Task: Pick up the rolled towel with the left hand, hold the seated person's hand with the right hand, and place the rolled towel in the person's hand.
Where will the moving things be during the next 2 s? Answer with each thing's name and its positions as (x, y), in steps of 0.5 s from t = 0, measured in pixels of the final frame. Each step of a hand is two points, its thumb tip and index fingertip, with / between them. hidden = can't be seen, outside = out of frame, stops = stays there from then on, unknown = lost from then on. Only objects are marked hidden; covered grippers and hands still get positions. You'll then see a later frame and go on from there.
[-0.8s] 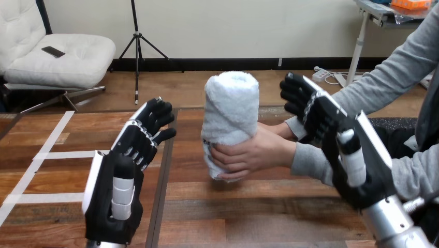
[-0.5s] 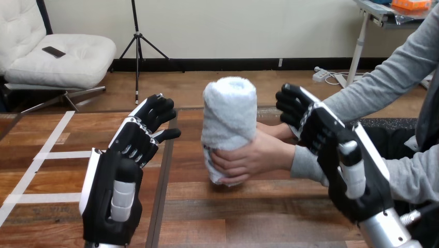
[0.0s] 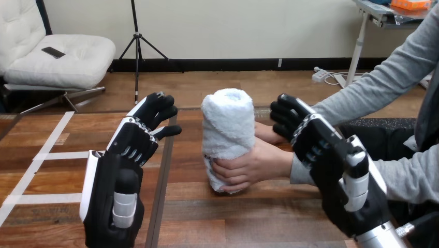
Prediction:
left robot hand: (127, 171)/(165, 97) (129, 173)/(167, 97) (139, 174)/(171, 100) (149, 175)/(175, 103) (156, 176)/(178, 105)
right robot hand: (354, 151)/(282, 98) (345, 158)/(269, 105) (340, 159)/(265, 107) (335, 160)/(262, 108) (331, 161)/(259, 109)
human hand (farther) on the right: (250, 123)/(235, 137) (262, 129)/(247, 140) outside outside outside

